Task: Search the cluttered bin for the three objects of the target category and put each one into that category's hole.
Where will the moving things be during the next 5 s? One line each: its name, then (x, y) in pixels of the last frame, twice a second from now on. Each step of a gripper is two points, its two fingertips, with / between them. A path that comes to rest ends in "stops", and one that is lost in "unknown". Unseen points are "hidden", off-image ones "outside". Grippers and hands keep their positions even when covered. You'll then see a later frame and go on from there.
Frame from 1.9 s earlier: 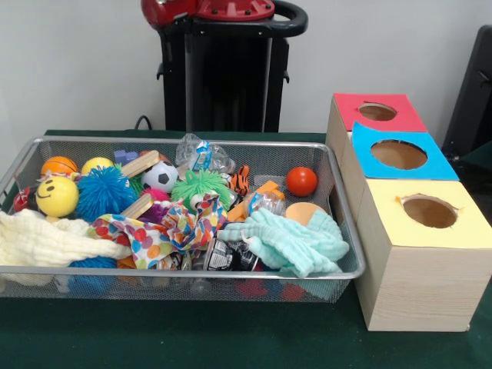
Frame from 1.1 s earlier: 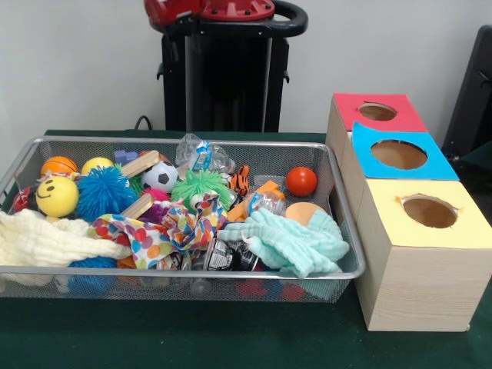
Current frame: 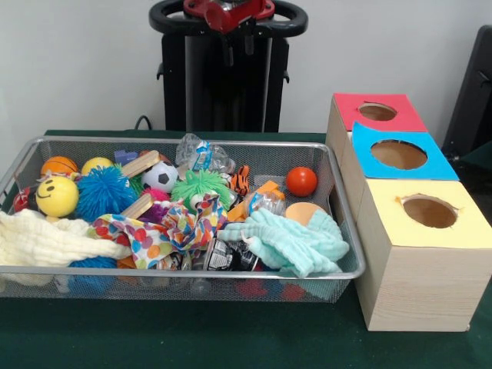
gripper: (249, 53)/(234, 63) (251, 57)/(235, 67) (257, 58)/(241, 69) (262, 62)/(245, 72) (276, 83)/(258, 95) (298, 112)/(279, 125) (293, 128)/(272, 142) (261, 133)/(239, 146) (248, 143)/(227, 156) (265, 148)/(246, 161) (266, 146)/(248, 159)

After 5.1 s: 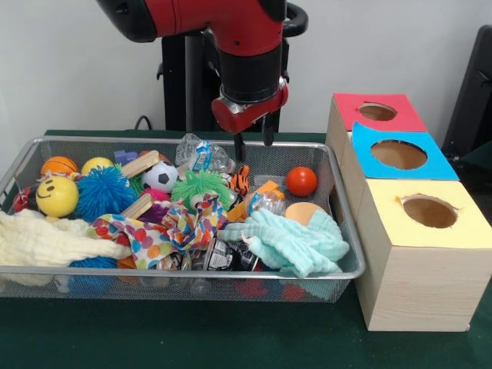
gripper: (266, 146)/(248, 159) (253, 146)/(233, 159) (251, 146)/(231, 159) (262, 166)/(244, 179) (278, 176)/(261, 190) (278, 170)/(262, 184) (270, 160)/(254, 173) (265, 157)/(249, 171) (267, 157)/(251, 171) (276, 161)/(260, 175) (282, 168)/(266, 182)

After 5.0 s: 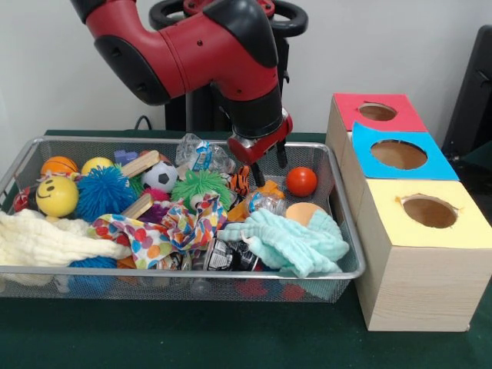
gripper: (282, 168)/(266, 182) (280, 168)/(264, 183) (266, 169)/(249, 183) (262, 170)/(245, 183) (264, 171)/(248, 185) (262, 172)/(246, 185) (248, 173)/(231, 186) (249, 173)/(232, 186) (258, 172)/(241, 185) (265, 172)/(250, 186) (270, 173)/(256, 187)

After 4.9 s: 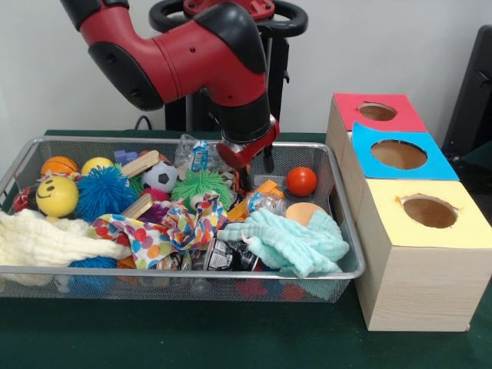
gripper: (270, 173)/(255, 187) (271, 173)/(257, 187) (264, 175)/(249, 188) (257, 179)/(241, 193) (256, 180)/(240, 194) (258, 181)/(242, 195) (258, 181)/(242, 195) (257, 181)/(241, 195) (248, 188)/(248, 188) stops

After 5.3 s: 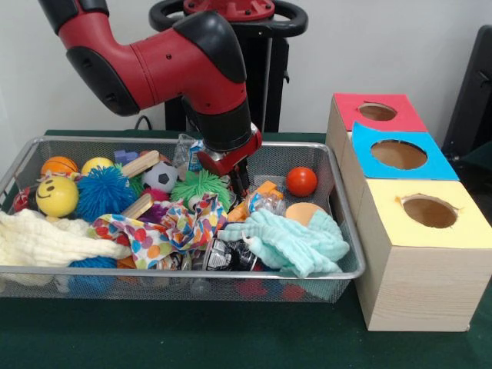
gripper: (245, 190)/(245, 190) (240, 188)/(240, 188) (221, 170)/(221, 170) (218, 161)/(205, 169) (221, 159)/(202, 170) (226, 162)/(208, 173) (236, 176)/(220, 188) (241, 181)/(226, 193) (247, 183)/(232, 195) (248, 188)/(232, 200) (243, 183)/(227, 195)

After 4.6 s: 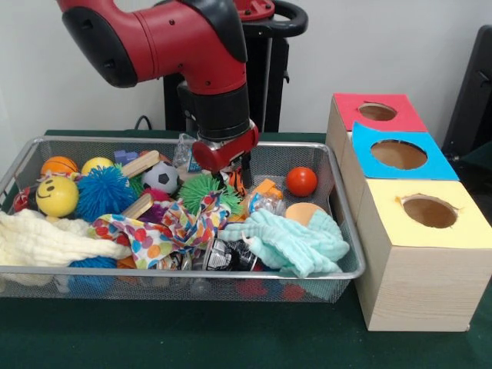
gripper: (247, 188)/(231, 200) (243, 181)/(226, 193) (252, 177)/(236, 189) (262, 177)/(248, 190) (250, 174)/(235, 186) (231, 165)/(215, 177) (237, 163)/(223, 174) (241, 164)/(229, 175) (234, 164)/(221, 175) (235, 164)/(223, 175) (243, 166)/(232, 177)

